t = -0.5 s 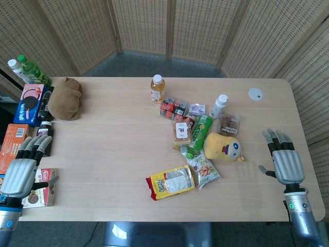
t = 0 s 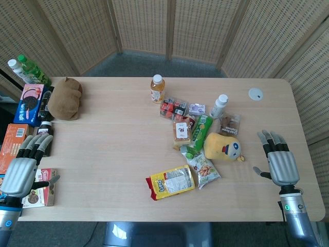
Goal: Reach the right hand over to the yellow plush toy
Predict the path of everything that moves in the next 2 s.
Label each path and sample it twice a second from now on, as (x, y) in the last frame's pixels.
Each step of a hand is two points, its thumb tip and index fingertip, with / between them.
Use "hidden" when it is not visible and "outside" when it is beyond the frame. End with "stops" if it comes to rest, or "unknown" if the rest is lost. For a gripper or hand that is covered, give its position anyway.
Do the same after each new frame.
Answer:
right hand: (254, 168)/(259, 133) (234, 170)/(235, 136) (220, 168)/(217, 135) (218, 161)/(214, 130) (213, 155)/(216, 134)

